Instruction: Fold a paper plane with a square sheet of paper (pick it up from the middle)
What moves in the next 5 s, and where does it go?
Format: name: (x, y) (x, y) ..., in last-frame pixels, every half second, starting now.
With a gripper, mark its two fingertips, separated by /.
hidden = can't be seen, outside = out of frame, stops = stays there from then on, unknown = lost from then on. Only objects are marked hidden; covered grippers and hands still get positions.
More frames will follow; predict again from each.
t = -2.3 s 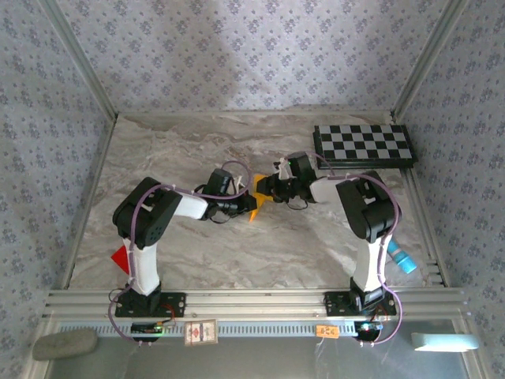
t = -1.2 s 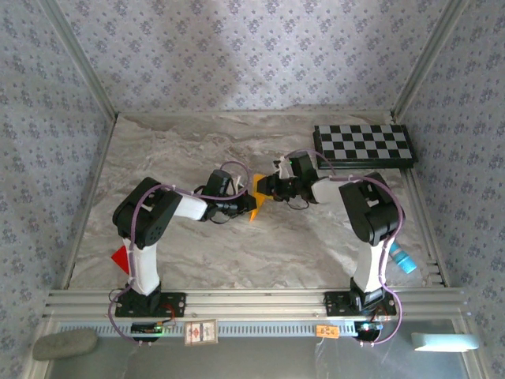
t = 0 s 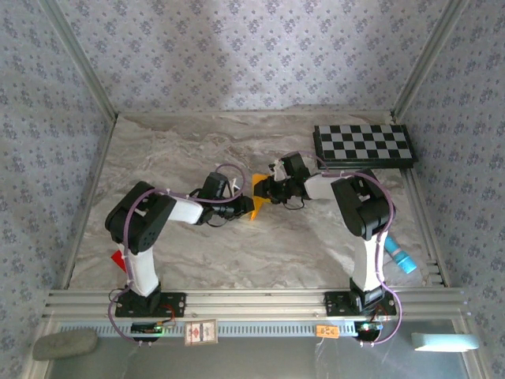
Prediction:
robot's left gripper: (254, 209)/(256, 208) (248, 212)/(251, 211) (258, 206)/(258, 205) (259, 208)/(259, 208) (259, 210)/(259, 210) (259, 212)/(259, 212) (258, 214)/(258, 214) (256, 219)/(256, 219) (247, 219)/(247, 219) (254, 212)/(254, 212) (254, 214)/(254, 214)

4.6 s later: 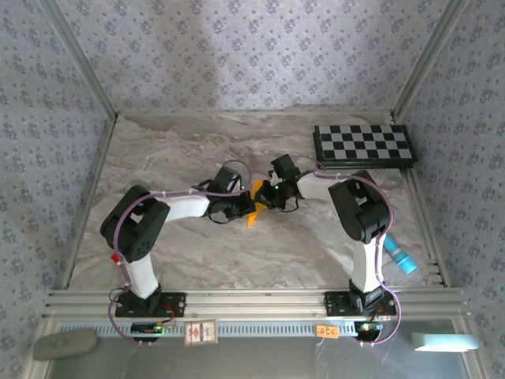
robot's left gripper: (255, 210)/(255, 210) (254, 214)/(254, 214) (253, 215)/(253, 215) (252, 215)/(252, 215) (253, 215)/(253, 215) (252, 215)/(252, 215) (253, 215)/(253, 215) (260, 206)/(260, 206) (257, 213)/(257, 213) (248, 232)/(248, 232) (222, 216)/(232, 213)
robot's right gripper: (256, 203)/(258, 204) (257, 199)/(259, 200) (259, 190)/(261, 191) (262, 193)/(264, 193) (270, 180)/(272, 181) (273, 172)/(275, 173) (263, 193)/(265, 194) (263, 193)/(265, 194) (264, 194)/(265, 195) (264, 194)/(265, 195) (262, 188)/(271, 190)

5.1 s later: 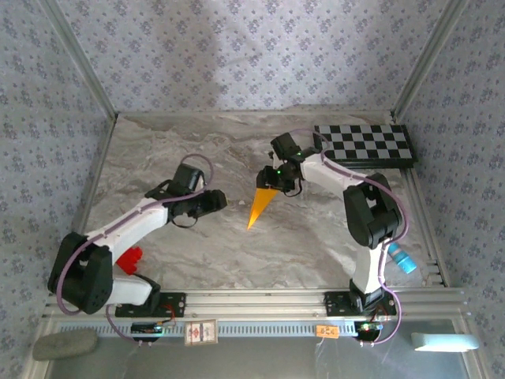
orange paper plane: (263, 199) (263, 199) (263, 200) (258, 198) (247, 192) (233, 196) (234, 198) (238, 199) stops
robot's left gripper: (211, 208)/(224, 203) (174, 201)/(198, 190) (169, 204)/(194, 193) (169, 206)/(193, 194) (166, 212)/(185, 195) (186, 211)/(199, 194) (213, 215)/(222, 205) (222, 207)/(229, 201) (225, 201)/(229, 198) (228, 200)/(230, 198) (230, 196)/(230, 196)
robot's right gripper: (261, 186)/(273, 188) (253, 189)/(270, 192) (261, 195)/(272, 197) (265, 196)/(269, 197) (254, 182)/(254, 182) (236, 190)/(237, 191) (243, 193)/(245, 194) stops

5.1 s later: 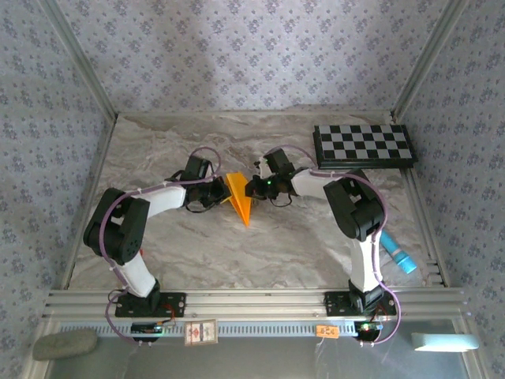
robot's left gripper: (230, 196)/(230, 196) (226, 196)/(226, 196) (229, 199)/(229, 199) (230, 199)/(230, 199) (227, 199)/(227, 199) (226, 198)/(231, 194) (234, 209)/(240, 205) (239, 206)/(244, 202) (239, 209)/(247, 205) (238, 211)/(249, 206) (237, 209)/(243, 206)
robot's right gripper: (245, 194)/(246, 194) (255, 193)/(256, 194) (252, 194)/(256, 196) (252, 192)/(256, 194) (255, 194)/(255, 194) (255, 194)/(255, 194) (254, 194)/(255, 195) (254, 194)/(255, 195) (254, 194)/(255, 195) (250, 192)/(251, 192) (249, 193)/(250, 194)

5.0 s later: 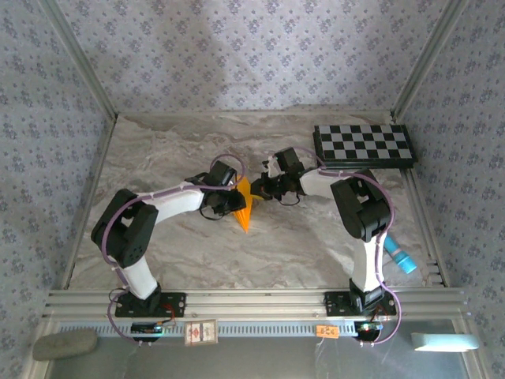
orange paper plane: (241, 200) (242, 198) (234, 190) (232, 194) (229, 197) (229, 189) (231, 164) (232, 160) stops
robot's left gripper: (237, 208)/(243, 206) (239, 207)/(241, 207) (231, 197)/(231, 197) (225, 202)/(226, 202) (225, 206)/(228, 206) (226, 201)/(227, 201) (229, 169)/(229, 169) (230, 168)/(233, 168) (228, 169)/(235, 169) stops
robot's right gripper: (249, 193)/(250, 194) (247, 189)/(249, 190) (262, 178)/(273, 183) (271, 183)/(283, 188) (272, 183)/(284, 188) (272, 182)/(285, 188) (276, 172)/(295, 177) stops

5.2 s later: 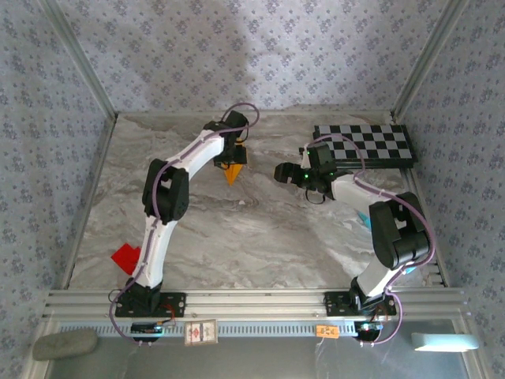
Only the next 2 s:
robot's left gripper: (224, 163)/(239, 162) (186, 142)/(216, 137) (126, 196)/(154, 183) (129, 202)/(157, 194) (142, 188)/(169, 186)
robot's right gripper: (278, 173)/(297, 179) (300, 151)/(326, 155) (344, 171)/(373, 178) (341, 182)/(369, 185) (335, 183)/(362, 184)

